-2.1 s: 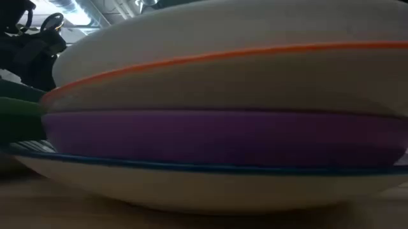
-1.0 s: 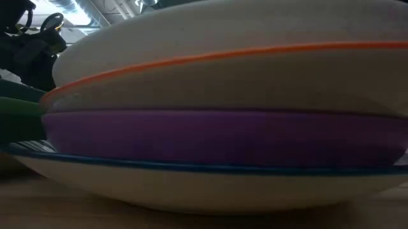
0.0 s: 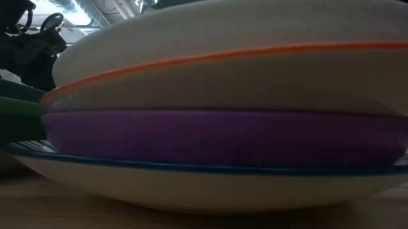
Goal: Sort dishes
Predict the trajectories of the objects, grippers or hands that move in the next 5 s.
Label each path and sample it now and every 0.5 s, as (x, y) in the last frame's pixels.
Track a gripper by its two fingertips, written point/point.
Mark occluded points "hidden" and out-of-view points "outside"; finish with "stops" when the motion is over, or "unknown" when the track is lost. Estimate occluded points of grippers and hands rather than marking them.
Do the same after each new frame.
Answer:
orange-rimmed plate: (239, 93) (239, 93) (239, 93) (239, 93) (239, 93) (239, 93) (239, 93) (233, 90) (224, 86) (215, 81) (213, 80)
speckled white dish: (237, 56) (237, 56) (237, 56) (237, 56) (237, 56) (237, 56) (237, 56) (238, 55) (240, 53) (242, 51) (233, 44)
black robot gripper: (56, 107)/(74, 97) (56, 107)/(74, 97) (56, 107)/(74, 97) (60, 104)/(81, 92) (68, 98)/(93, 83) (70, 97)/(97, 80) stops

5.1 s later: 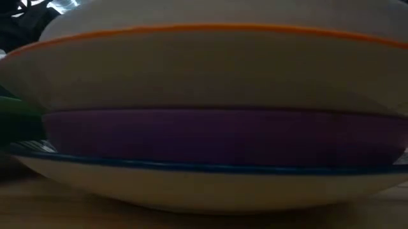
speckled white dish: (231, 42) (215, 37) stops

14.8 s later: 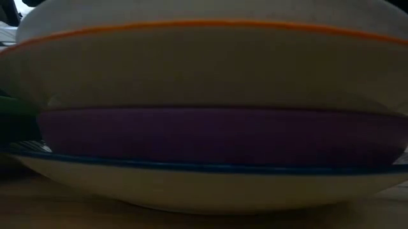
orange-rimmed plate: (207, 77) (186, 62) (186, 63) (186, 63) (184, 64) (189, 69) stops
speckled white dish: (215, 37) (207, 27) (205, 28) (202, 30) (186, 27) (190, 38) stops
purple dish: (224, 142) (230, 143) (226, 143) (222, 143) (205, 142) (201, 142) stops

